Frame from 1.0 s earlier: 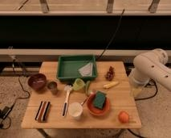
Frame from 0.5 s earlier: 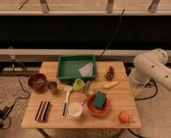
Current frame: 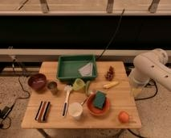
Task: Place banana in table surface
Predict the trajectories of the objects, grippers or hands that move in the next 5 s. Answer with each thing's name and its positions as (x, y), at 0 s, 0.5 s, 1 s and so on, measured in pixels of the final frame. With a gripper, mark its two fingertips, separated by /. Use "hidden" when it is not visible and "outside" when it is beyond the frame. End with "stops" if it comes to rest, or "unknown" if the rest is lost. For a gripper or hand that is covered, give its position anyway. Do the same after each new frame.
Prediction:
yellow banana: (111, 85) (111, 85) (111, 85) (111, 85) (111, 85) (111, 85) (111, 85) (111, 85) (111, 86) (111, 86) (112, 80)
robot's right gripper: (131, 98)/(127, 83) (131, 98)/(127, 83) (131, 98)/(127, 83) (131, 98)/(127, 83) (124, 92)/(119, 79) (114, 91)/(110, 80) (111, 93)/(107, 82) (112, 93)/(108, 82) (113, 92)/(110, 84) (112, 89)/(111, 88) (112, 83)/(112, 82)

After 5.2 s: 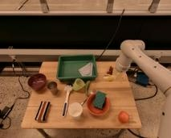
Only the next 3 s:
yellow banana: (112, 78) (112, 79) (112, 81) (111, 85) (110, 89) stops
robot's right gripper: (113, 80)/(113, 79) (115, 77)/(115, 76) (114, 81)/(113, 80) (112, 86)/(112, 85) (112, 94)/(109, 86) (113, 96)/(109, 85) (114, 93)/(110, 82)

